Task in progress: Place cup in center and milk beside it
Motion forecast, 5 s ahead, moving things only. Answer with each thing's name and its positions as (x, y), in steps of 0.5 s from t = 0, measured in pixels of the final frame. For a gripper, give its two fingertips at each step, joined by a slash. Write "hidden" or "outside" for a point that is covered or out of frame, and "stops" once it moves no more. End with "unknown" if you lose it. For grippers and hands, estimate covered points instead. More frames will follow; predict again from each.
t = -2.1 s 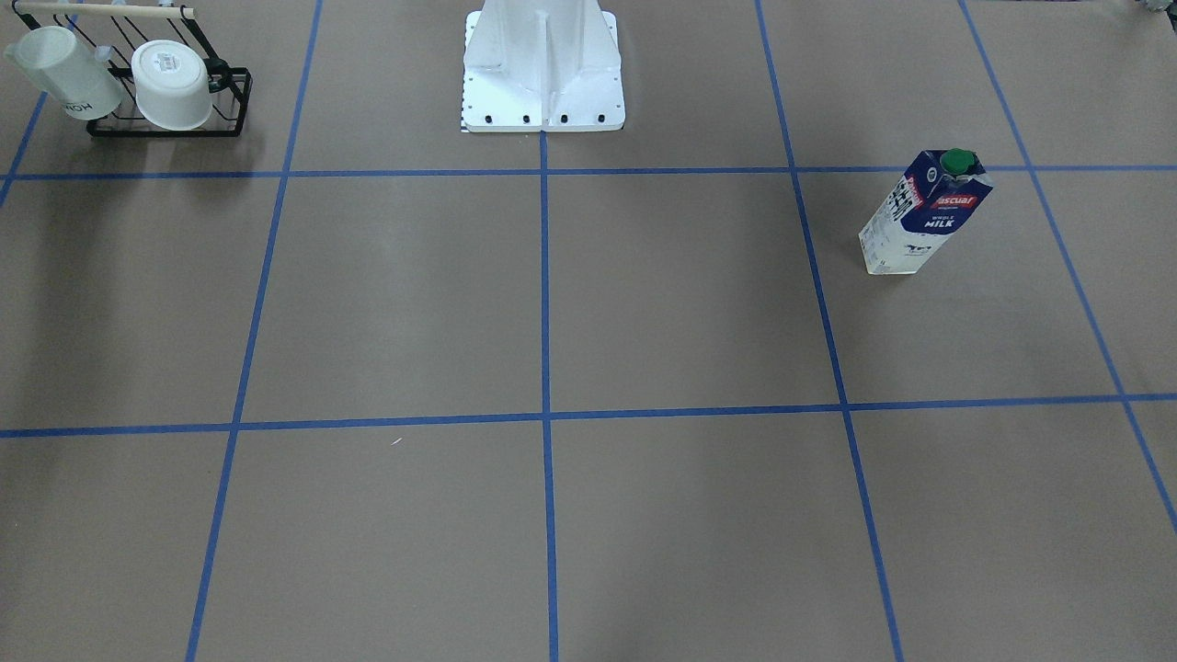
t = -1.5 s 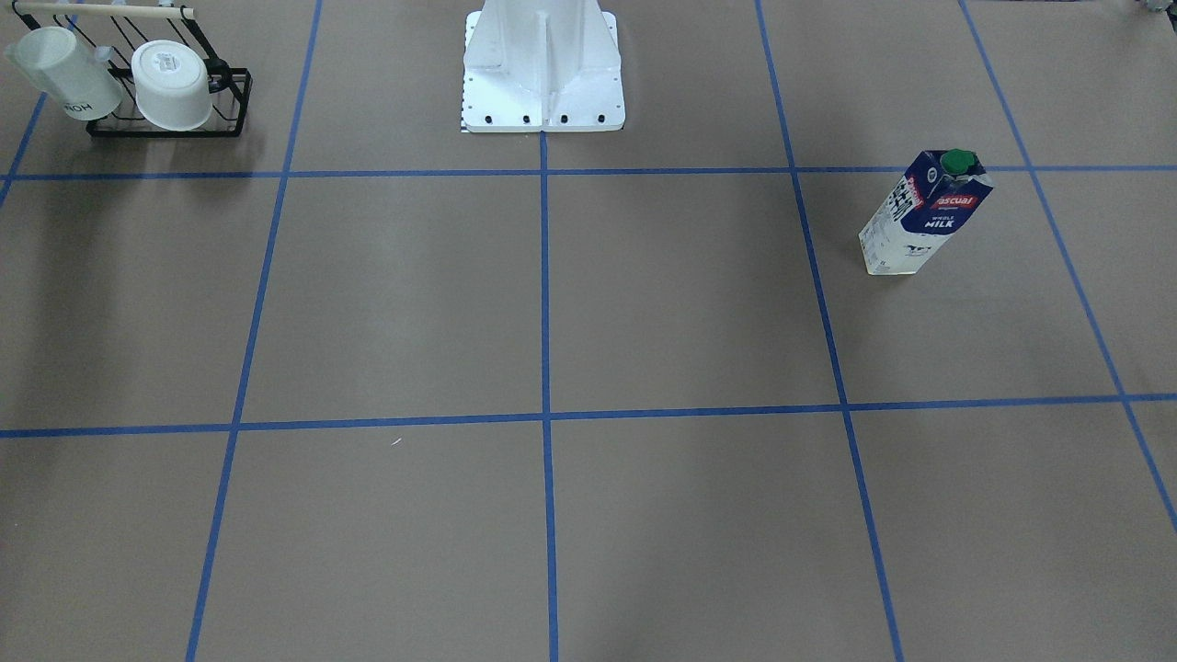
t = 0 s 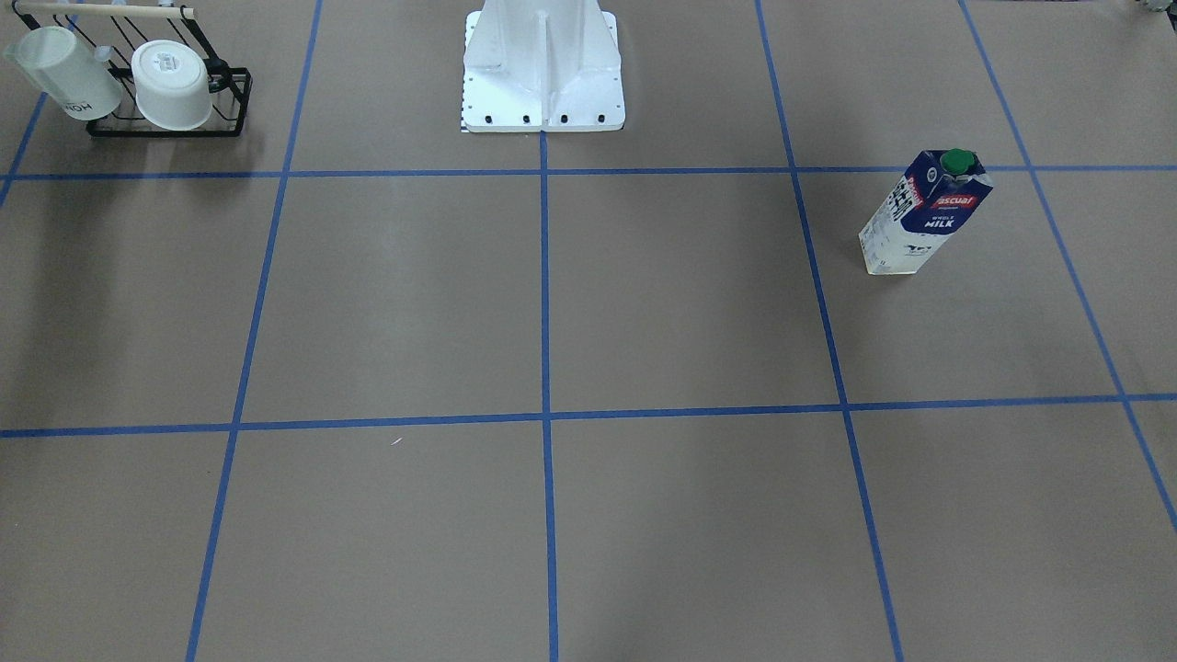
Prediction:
white mug with dark interior: hidden hidden hidden hidden hidden hidden hidden hidden (131, 384) (227, 384) (402, 382)
robot's right gripper: outside outside outside outside outside outside outside outside outside (206, 432)/(202, 435) (465, 427)/(462, 430)

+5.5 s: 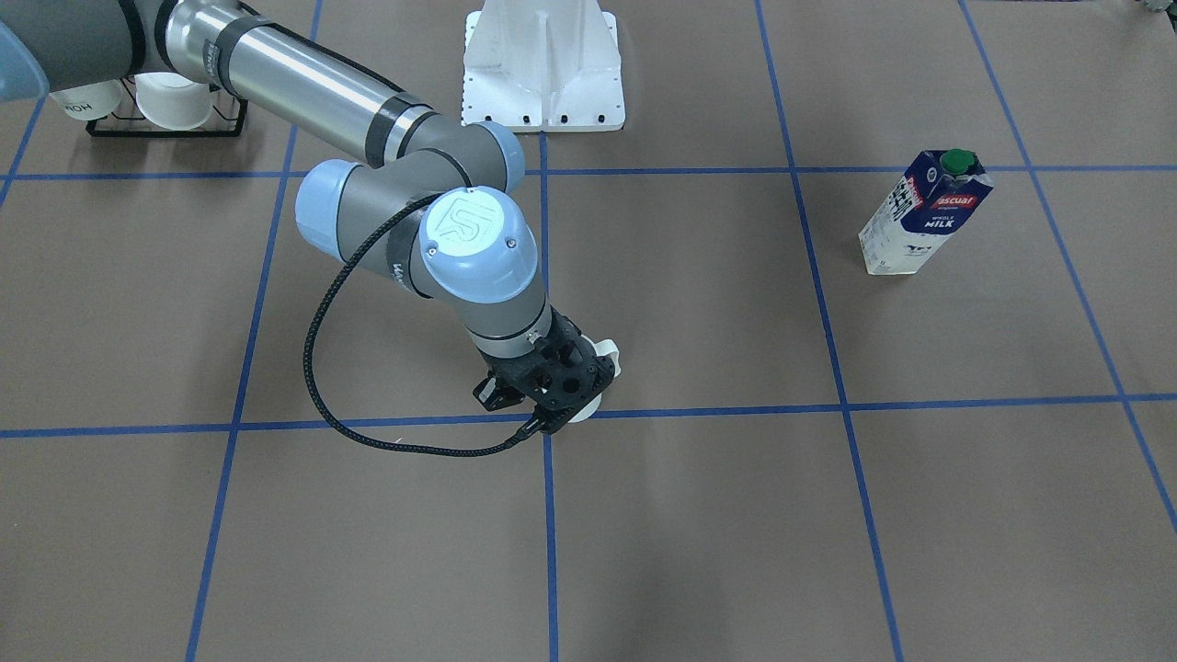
white mug with dark interior: (572, 381) (552, 384) stops
robot's left gripper: outside outside outside outside/(1168, 195) (1071, 180)/(1004, 186) (1023, 168)/(956, 174) (1003, 170)/(936, 174) (993, 171)/(925, 175) (987, 181)/(919, 185) (977, 198)/(911, 201) (967, 204)/(911, 207)
robot's right gripper: (506, 421)/(503, 423) (488, 423)/(485, 426) (488, 416)/(456, 442) (399, 400)/(314, 451) (220, 378)/(120, 419) (217, 376)/(118, 416) (214, 377)/(115, 415) (210, 378)/(112, 415) (210, 376)/(112, 413) (210, 373)/(112, 410) (215, 369)/(116, 404)

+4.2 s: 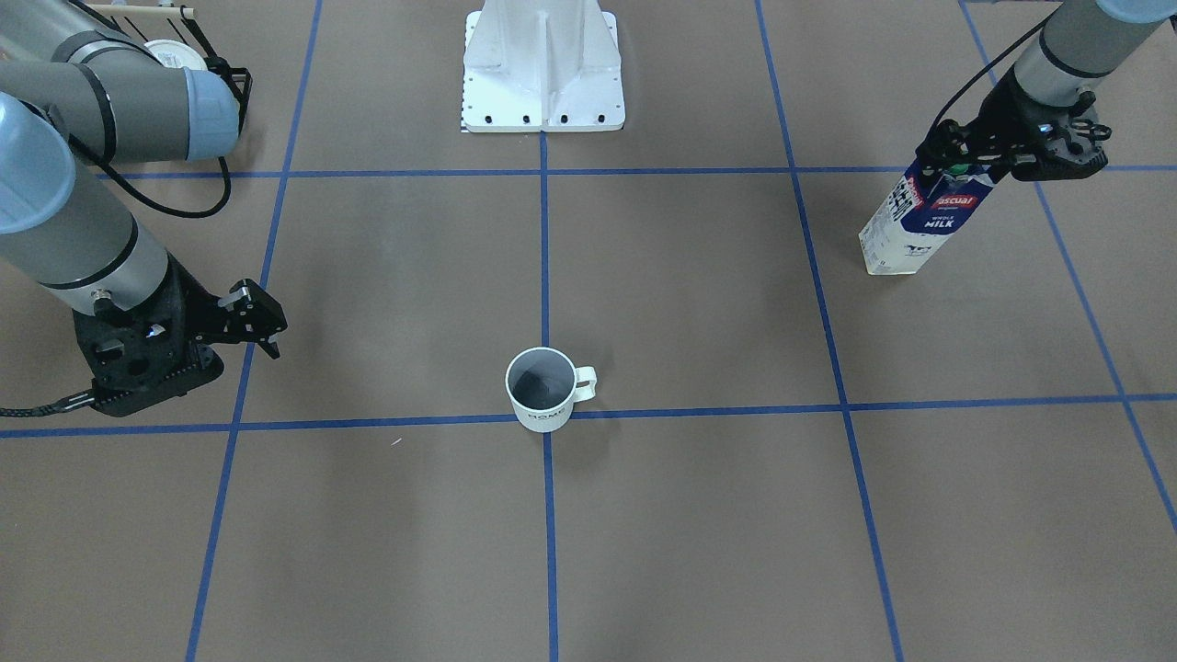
blue and white milk carton: (923, 213) (923, 213) (923, 213) (876, 244) (796, 300) (680, 389) (636, 423) (631, 428) stops
robot's left gripper: (983, 190)/(916, 194) (974, 201)/(909, 204) (958, 206)/(915, 208) (927, 218)/(888, 220) (822, 297)/(777, 302) (690, 422)/(639, 430) (632, 421)/(582, 428) (638, 442)/(589, 449) (671, 444)/(585, 456) (775, 385)/(684, 394) (1017, 235)/(929, 236)
robot's right gripper: (210, 376)/(111, 413) (212, 370)/(114, 406) (215, 368)/(116, 403) (109, 348)/outside outside outside outside outside outside outside outside

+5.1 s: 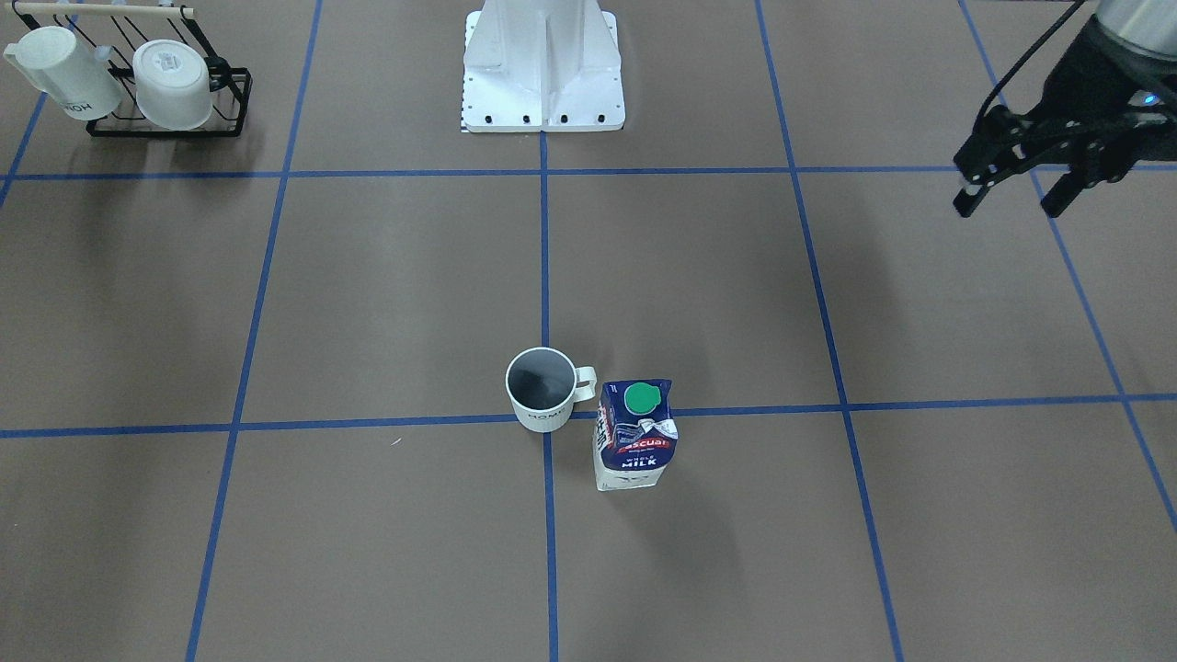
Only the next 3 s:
robot's left gripper: (1049, 220)/(961, 220) outside/(1157, 156) outside outside outside stops

